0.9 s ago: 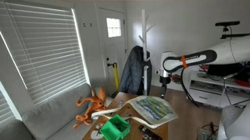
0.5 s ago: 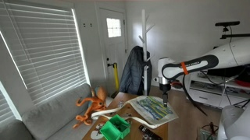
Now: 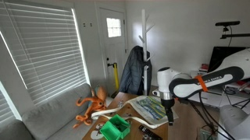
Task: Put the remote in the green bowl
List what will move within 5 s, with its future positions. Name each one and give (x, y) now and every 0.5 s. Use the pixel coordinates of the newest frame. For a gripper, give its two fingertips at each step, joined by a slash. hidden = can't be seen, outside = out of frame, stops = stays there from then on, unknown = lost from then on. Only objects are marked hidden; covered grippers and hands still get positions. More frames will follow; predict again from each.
black remote control: (150, 133) (150, 133) (150, 133) (150, 133) (151, 133) (151, 131) (152, 130) (151, 129) (150, 126) (148, 123) (136, 120)
gripper: (168, 115)/(171, 124) (165, 116)/(166, 126) (163, 122)/(158, 131) (154, 126)/(145, 132) (156, 127)/(148, 135) (156, 128)/(150, 135) (156, 128)/(149, 135) (154, 131)/(151, 134) (152, 128)/(149, 132) (151, 124)/(147, 127) (133, 114)/(128, 115)

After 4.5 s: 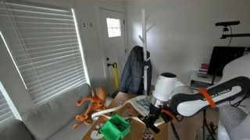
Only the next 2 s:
black remote control: (149, 124) (137, 120) (125, 117) (120, 117) (119, 120)
gripper: (151, 124)/(147, 127) (134, 115)/(129, 115) (124, 117)/(119, 117) (122, 118)/(117, 118) (123, 119)/(117, 120)

